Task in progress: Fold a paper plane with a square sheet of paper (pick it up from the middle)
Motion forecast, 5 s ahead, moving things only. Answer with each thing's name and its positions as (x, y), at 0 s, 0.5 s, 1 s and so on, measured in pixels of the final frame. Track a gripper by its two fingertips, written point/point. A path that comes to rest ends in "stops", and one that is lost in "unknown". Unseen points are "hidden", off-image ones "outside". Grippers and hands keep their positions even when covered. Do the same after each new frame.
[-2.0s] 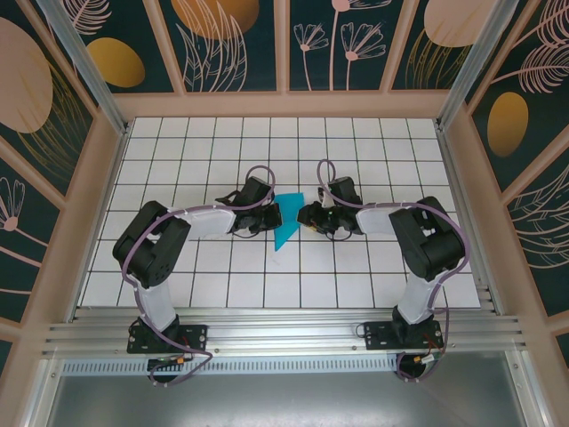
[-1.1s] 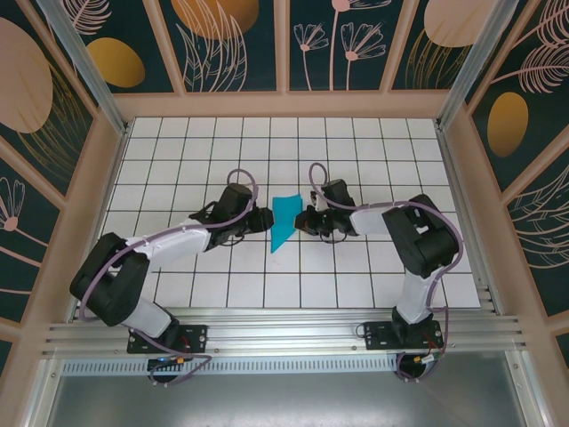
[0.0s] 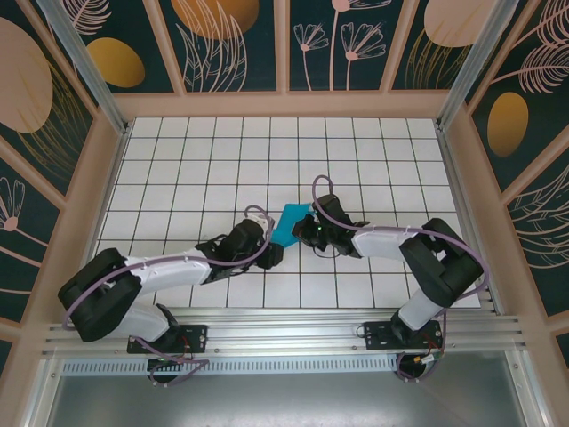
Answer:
robot's left gripper: (270, 248)/(281, 250) (269, 242)/(281, 247) (270, 243)/(280, 247) (270, 241)/(276, 244) (272, 242)/(274, 243) (270, 240)/(275, 243) (266, 239)/(270, 242) (266, 239)/(271, 242) (269, 240)/(269, 240) (276, 244)/(277, 244) (273, 247)/(274, 247)
robot's right gripper: (294, 232)/(295, 232) (293, 233)/(294, 234) (290, 230)/(292, 231) (290, 230)/(293, 232) (291, 227)/(294, 230) (287, 225)/(289, 226) (286, 223)/(287, 224) (286, 223)/(287, 223) (285, 223)/(289, 225) (300, 211)/(311, 216) (298, 219)/(304, 222)

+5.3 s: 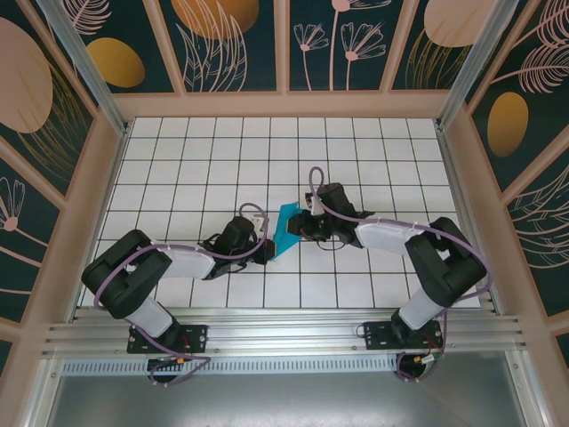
robot's right gripper: (287, 228)/(291, 230) (278, 224)/(282, 226) (278, 225)/(281, 226) (281, 225)/(285, 226) (283, 225)/(286, 227) (285, 225)/(289, 226) (283, 222)/(288, 224) (276, 221)/(280, 223) stops

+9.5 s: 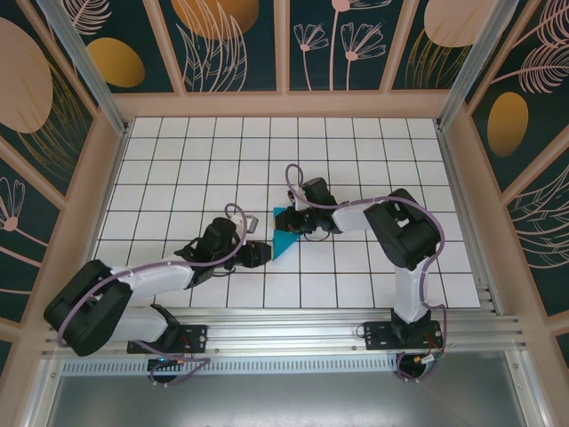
robot's left gripper: (266, 250)/(273, 251) (278, 241)/(281, 240) (283, 243)/(284, 242) (281, 255)/(283, 254) (279, 258)/(281, 257) (275, 242)/(277, 241) (280, 241)/(281, 241) (281, 245)/(282, 244) (279, 250)/(280, 250) stops

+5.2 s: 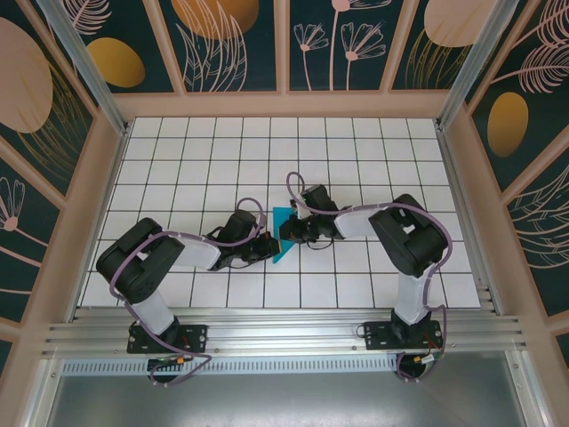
robot's left gripper: (279, 251)/(280, 251) (279, 251)/(279, 251) (279, 251)/(279, 251) (279, 251)/(279, 251) (279, 251)/(280, 251) (280, 251)/(280, 251) (277, 245)/(279, 244) (283, 240)/(284, 239) (279, 248)/(281, 247) (276, 250)/(279, 249) (282, 249)/(285, 248)
robot's right gripper: (279, 236)/(281, 237) (278, 229)/(281, 230) (279, 220)/(283, 221) (284, 205)/(288, 207) (295, 189)/(300, 190) (284, 224)/(286, 225) stops

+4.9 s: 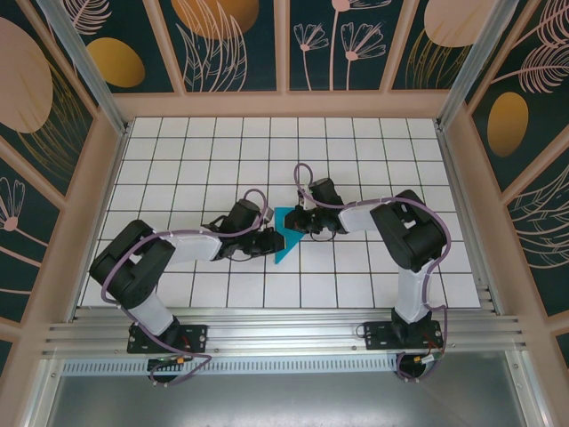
robot's left gripper: (282, 247)/(285, 246) (279, 257)/(282, 256) (279, 259)/(281, 259) (279, 265)/(281, 265) (277, 254)/(279, 254) (287, 243)/(290, 242) (283, 253)/(285, 253) (274, 267)/(277, 267) (286, 238)/(289, 237) (286, 245)/(289, 244) (284, 249)/(284, 249)

